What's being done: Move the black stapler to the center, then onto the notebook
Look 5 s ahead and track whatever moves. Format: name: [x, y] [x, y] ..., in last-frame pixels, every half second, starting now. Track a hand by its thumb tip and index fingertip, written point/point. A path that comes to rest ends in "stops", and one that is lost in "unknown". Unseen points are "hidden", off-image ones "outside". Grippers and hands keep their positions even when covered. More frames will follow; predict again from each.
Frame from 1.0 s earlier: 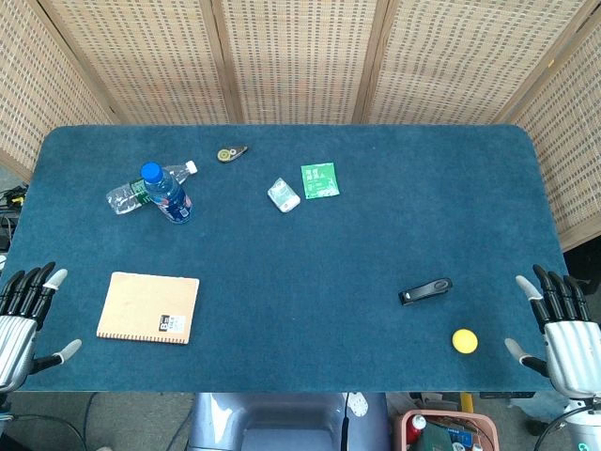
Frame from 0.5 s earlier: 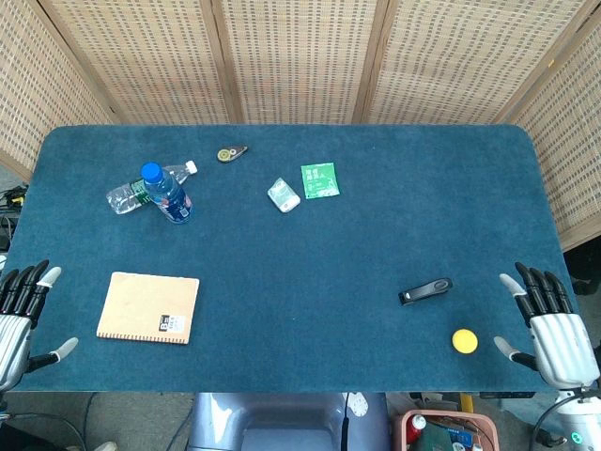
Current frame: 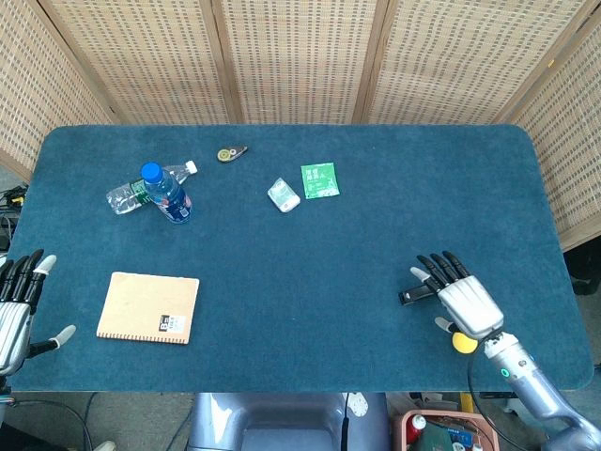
black stapler: [425, 291] [425, 291] [416, 284] [347, 269] [272, 263] [262, 283] stops
left robot hand: [74, 327]/[54, 256] [81, 321]/[65, 251] [84, 320]/[67, 250] [75, 318]/[53, 245] [68, 313]/[47, 239] [68, 311]/[46, 237] [82, 310]/[68, 238] [113, 311]/[117, 242] [172, 291]/[198, 254] [241, 297]/[275, 291] [265, 307]/[295, 311]
right robot hand: [436, 319]/[411, 269] [422, 311]/[395, 272] [403, 294]/[392, 271] [336, 282]/[321, 261] [259, 275]/[240, 257] [246, 292]/[227, 274] [297, 292]/[277, 258] [430, 285]/[412, 236] [495, 300]/[496, 242] [513, 303]/[523, 243] [521, 302]/[534, 242]

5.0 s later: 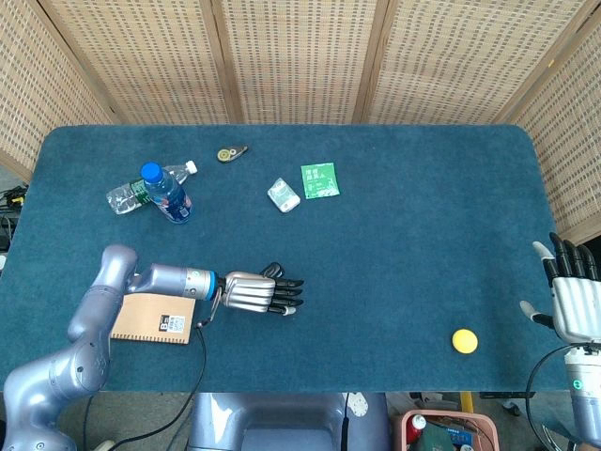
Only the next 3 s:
black stapler: [262, 283] [262, 283] [254, 279] [229, 281] [165, 301] [148, 307] [150, 305]
left robot hand: [265, 307]/[295, 311] [262, 301]/[291, 303] [260, 292]/[270, 294] [236, 296]/[246, 297] [171, 315]/[183, 304] [158, 319]/[169, 309] [163, 315]/[189, 292]
right robot hand: [521, 302]/[534, 242] [523, 302]/[539, 241] [517, 304]/[531, 244] [510, 307]/[520, 247] [498, 312]/[505, 252] stops

